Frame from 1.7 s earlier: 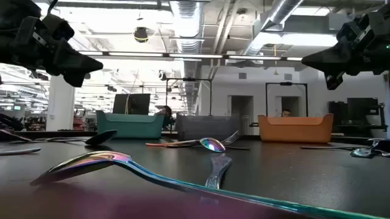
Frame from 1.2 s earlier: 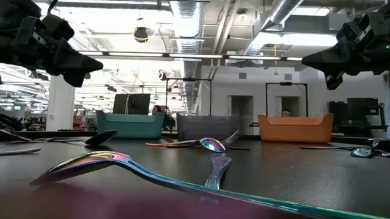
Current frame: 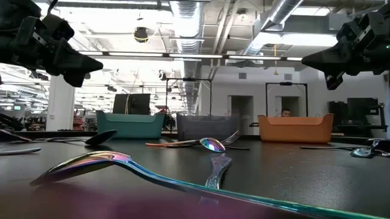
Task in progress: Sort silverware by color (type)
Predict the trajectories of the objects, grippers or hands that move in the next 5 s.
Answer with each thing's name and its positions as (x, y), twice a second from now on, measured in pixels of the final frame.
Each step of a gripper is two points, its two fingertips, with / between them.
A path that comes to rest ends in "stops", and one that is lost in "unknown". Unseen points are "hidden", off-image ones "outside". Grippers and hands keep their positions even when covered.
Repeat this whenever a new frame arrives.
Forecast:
purple-green iridescent utensil: (128, 206) (128, 206) (128, 206) (128, 206) (128, 206) (128, 206) (128, 206) (128, 206) (128, 206) (146, 202) (166, 196)
left gripper: (102, 64)/(102, 67) (105, 59)/(105, 62) (108, 54)/(108, 57) (109, 56)/(109, 58) (107, 62)/(107, 64) (106, 68)/(105, 70) (106, 73)/(105, 74) (103, 80)/(103, 81) (102, 83)/(102, 85) (105, 77)/(104, 78) (106, 72)/(105, 74)
right gripper: (302, 60)/(302, 62) (302, 63)/(302, 65) (302, 66)/(302, 69) (311, 81)/(312, 83) (325, 103)/(329, 104) (340, 125)/(347, 125) (356, 134)/(365, 132) (365, 135)/(382, 130) (364, 143)/(388, 140) (366, 149)/(388, 148) (362, 150)/(374, 149)

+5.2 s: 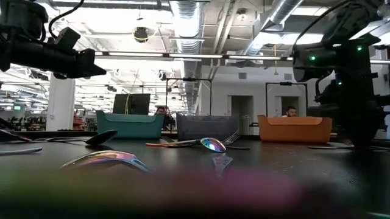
iridescent spoon: (371, 145) (342, 128) (286, 89) (286, 101) (286, 108) hidden hidden hidden hidden hidden hidden
left gripper: (106, 72)/(105, 74) (110, 62)/(110, 64) (113, 57)/(112, 60) (115, 62)/(113, 66) (116, 66)/(112, 71) (115, 67)/(112, 72) (115, 54)/(115, 61) (115, 35)/(118, 43) (135, 38)/(137, 47) (161, 47)/(162, 55) (183, 46)/(182, 53)
right gripper: (359, 150)/(365, 150) (318, 130)/(324, 130) (267, 85)/(271, 85) (267, 97)/(271, 98) (268, 100)/(274, 108) (272, 95)/(279, 104) (289, 92)/(296, 94) (347, 92)/(352, 95) outside outside outside

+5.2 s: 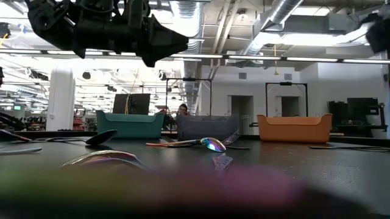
orange-handled fork: hidden hidden hidden hidden hidden hidden (288, 119) (240, 95) (207, 78) stops
left gripper: (188, 40)/(187, 47) (188, 46)/(186, 54) (185, 61)/(183, 69) (185, 60)/(183, 68) (185, 58)/(183, 67) (185, 58)/(184, 66) (184, 47)/(185, 56) (193, 42)/(195, 54) (203, 60)/(202, 70) (207, 73)/(203, 80) (206, 75)/(202, 81)
right gripper: outside outside outside outside outside outside (327, 83)/(330, 86) (280, 66)/(283, 70) (245, 54)/(247, 57) (242, 52)/(244, 56) (241, 51)/(244, 55)

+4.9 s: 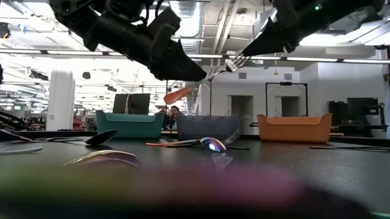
orange-handled fork: (207, 78) (203, 72) (202, 68) (202, 52) (195, 52) (192, 63) (189, 62) (206, 79) (219, 93) hidden hidden
left gripper: (207, 74)/(202, 80) (204, 78)/(201, 84) (204, 75)/(201, 78) (204, 59)/(202, 61) (205, 54)/(204, 57) (199, 72)/(197, 74) (192, 89)/(190, 90) (193, 86)/(184, 89) (175, 66)/(165, 69) (152, 74)/(145, 76) (130, 90)/(127, 90)
right gripper: (242, 52)/(244, 56) (239, 46)/(242, 50) (237, 47)/(242, 54) (238, 33)/(248, 45) (205, 41)/(210, 52) (193, 54)/(196, 58) (185, 52)/(187, 55) (201, 69)/(204, 72) (213, 87)/(216, 89) (209, 89)/(214, 91) (202, 88)/(209, 90)

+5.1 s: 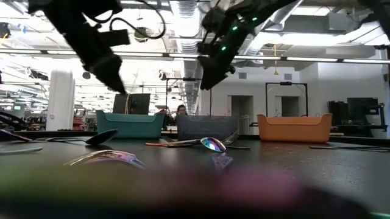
iridescent spoon: (207, 144) (207, 144) (207, 144) (207, 144) (207, 144) (209, 141) (213, 137) (215, 132) (241, 140) (261, 145) (278, 148)
orange-handled fork: (182, 143) (182, 143) (182, 143) (182, 143) (182, 143) (183, 137) (178, 134) (166, 140) stops
black fork: (206, 142) (206, 142) (206, 142) (206, 142) (206, 142) (204, 135) (201, 128) (199, 124) (208, 100) (215, 116) (222, 144)
black fork: (204, 145) (204, 145) (204, 145) (204, 145) (204, 145) (206, 140) (202, 136) (189, 136) (186, 142) stops
left gripper: (126, 93)/(123, 93) (119, 92)/(117, 93) (166, 114)/(163, 116) (173, 117)/(170, 120) (180, 120)/(177, 123) (180, 121)/(177, 124) (180, 121)/(177, 124) (181, 121)/(178, 124) (204, 94)/(201, 97) (206, 93)/(203, 96) (201, 99)/(198, 102)
right gripper: (200, 88)/(208, 89) (197, 72)/(200, 82) (215, 82)/(219, 89) (215, 97)/(221, 104) (215, 113)/(222, 119) (218, 129)/(226, 135) (221, 128)/(226, 133) (219, 100)/(222, 103) (212, 60)/(214, 63) (210, 79)/(213, 82) (210, 114)/(214, 117)

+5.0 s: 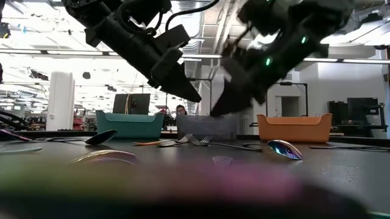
iridescent spoon: (278, 148) (278, 148) (278, 145) (278, 142) (292, 146) (300, 148) stops
black fork: (222, 144) (222, 142) (227, 123) (218, 77) (220, 73) (224, 71) (225, 69) (224, 66) (209, 72) (171, 88) (133, 105)
left gripper: (201, 99)/(198, 102) (196, 101)/(193, 104) (175, 95)/(172, 98) (174, 60)/(167, 66) (185, 58)/(176, 68) (192, 58)/(183, 68) (193, 59)/(188, 67) (193, 62)/(190, 67) (180, 70)/(177, 74) (147, 83)/(145, 85) (115, 95)/(113, 97)
right gripper: (210, 114)/(214, 117) (205, 143)/(209, 145) (209, 125)/(213, 127) (202, 72)/(205, 75) (209, 71)/(212, 74) (214, 69)/(216, 72) (214, 67)/(216, 70) (211, 64)/(214, 67) (210, 64)/(213, 68) (211, 68)/(213, 71) (211, 72)/(214, 75)

